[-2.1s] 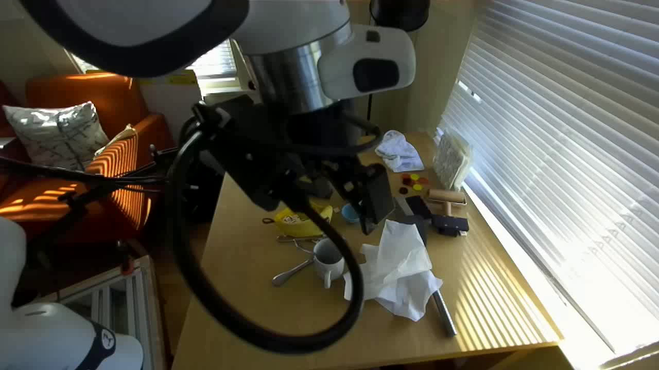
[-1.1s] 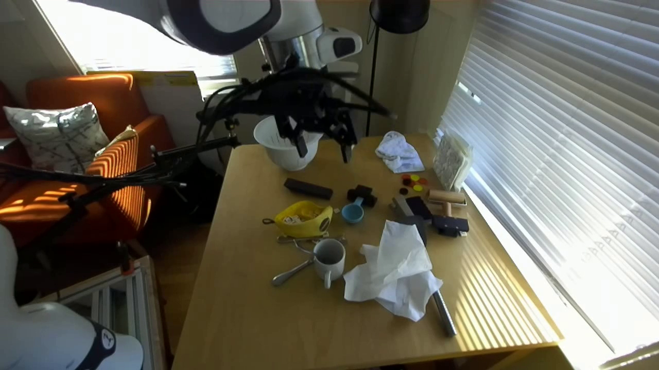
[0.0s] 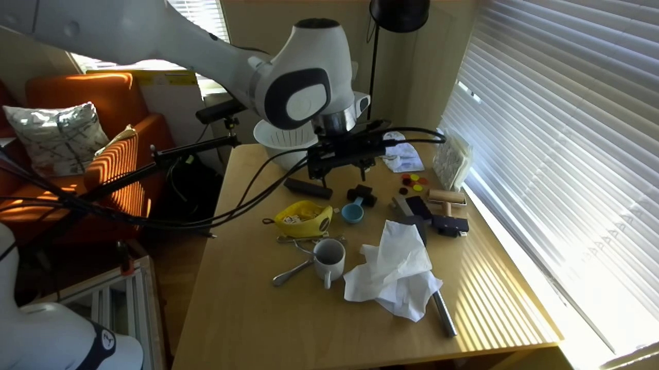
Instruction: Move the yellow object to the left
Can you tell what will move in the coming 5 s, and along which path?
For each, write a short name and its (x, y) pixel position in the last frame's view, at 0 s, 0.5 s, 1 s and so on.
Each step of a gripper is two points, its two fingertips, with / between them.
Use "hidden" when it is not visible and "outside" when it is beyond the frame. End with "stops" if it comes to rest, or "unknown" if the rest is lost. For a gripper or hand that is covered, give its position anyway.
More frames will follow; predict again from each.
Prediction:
gripper: (362, 179)/(327, 187) (335, 194)/(305, 202) (331, 216)/(311, 223) (328, 227)/(323, 229) (323, 231)/(323, 231) (316, 218)/(316, 218) (311, 208)/(311, 209) (329, 219)/(329, 219) (314, 228)/(314, 229) (303, 233)/(303, 233) (302, 227)/(302, 227)

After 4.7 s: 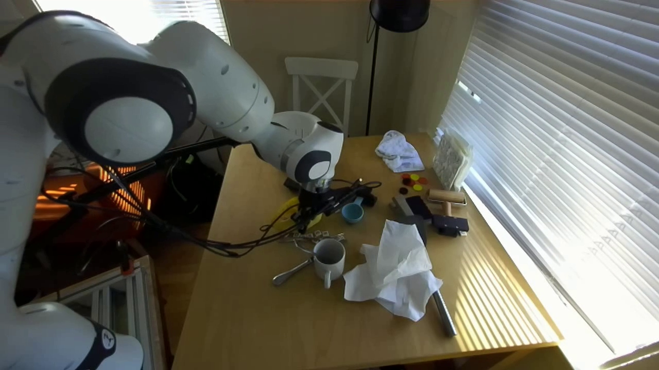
gripper: (303, 233)/(303, 233) (301, 223)/(300, 223) (307, 219)/(307, 219) (315, 221)/(315, 221) (307, 225)/(307, 225) (302, 225)/(302, 225) (304, 229)/(304, 229) (303, 220)/(303, 220) (301, 218)/(301, 218) (302, 221)/(301, 221) (305, 228)/(304, 228)

